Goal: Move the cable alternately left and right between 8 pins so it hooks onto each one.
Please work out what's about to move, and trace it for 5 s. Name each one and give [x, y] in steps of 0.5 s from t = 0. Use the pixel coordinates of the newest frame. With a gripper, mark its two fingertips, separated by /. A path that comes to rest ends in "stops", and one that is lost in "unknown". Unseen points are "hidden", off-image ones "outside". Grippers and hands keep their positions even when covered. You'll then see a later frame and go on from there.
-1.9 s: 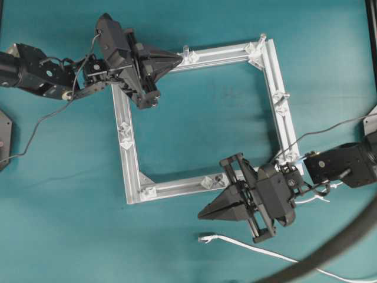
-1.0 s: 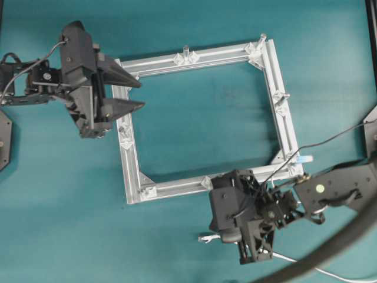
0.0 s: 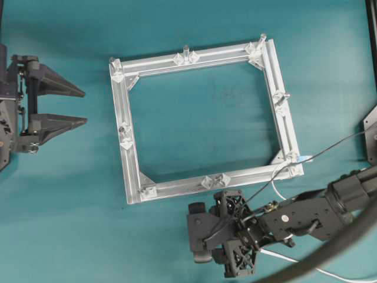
white cable: [312, 236] [316, 232] [320, 228] [314, 218] [307, 210] [298, 207] [288, 204] [274, 201] [266, 196] [260, 191] [253, 185]
left gripper: [85, 94]/[87, 120] [82, 96]/[85, 122] [80, 98]/[82, 123] [72, 101]/[73, 127] [59, 104]/[59, 131] [47, 106]/[46, 132] [44, 106]/[44, 133] stops
right gripper: [221, 235]/[221, 239] [238, 221]/[238, 224] [255, 207]/[254, 210] [240, 168]/[239, 171] [221, 143]/[220, 146] [204, 150]/[205, 153] [194, 193]/[195, 195] [165, 218]/[167, 220] [147, 200]/[148, 203] [134, 172]/[133, 175] [151, 148]/[149, 150]

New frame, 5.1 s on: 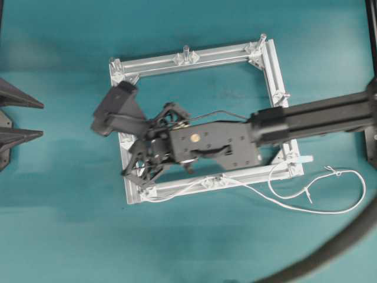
white cable: [252, 184] [244, 174] [235, 170] [226, 167] [206, 168] [200, 165] [199, 165] [199, 165] [198, 165] [197, 164] [194, 159]
right gripper: [156, 143]/[154, 146] [158, 111]/[157, 113] [135, 96]/[134, 99] [120, 86]/[119, 89] [114, 58]/[112, 61] [116, 43]/[114, 46] [122, 44]/[120, 47] [133, 54]/[130, 57] [146, 67]/[143, 69] [152, 80]/[149, 82] [165, 90]/[163, 92]

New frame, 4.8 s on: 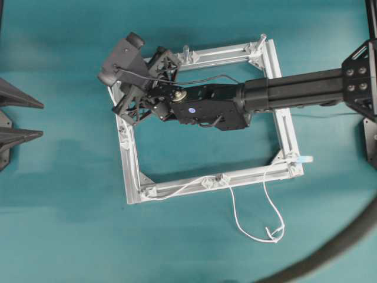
white cable: [196, 163] [191, 153] [188, 143] [188, 135] [190, 125] [191, 119] stops
right gripper: [148, 90]/[146, 92] [188, 90]/[185, 92] [223, 87]/[221, 90] [251, 82]/[249, 84] [273, 63]/[271, 65] [281, 42]/[278, 44] [284, 41]/[281, 43] [285, 47]/[283, 49] [282, 53]/[280, 54] [279, 58]/[276, 59] [277, 61]/[274, 61]

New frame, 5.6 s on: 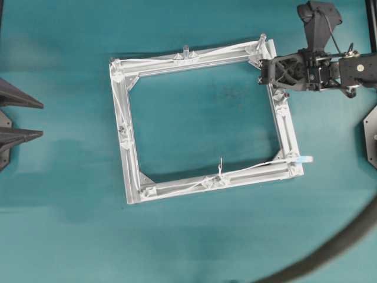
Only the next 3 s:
right gripper: [275, 64]/[272, 64] [266, 64]/[261, 66] [264, 65]/[260, 69] [274, 68]/[269, 77] [284, 77]/[280, 96] [300, 93]/[303, 119] [313, 97]/[316, 123]

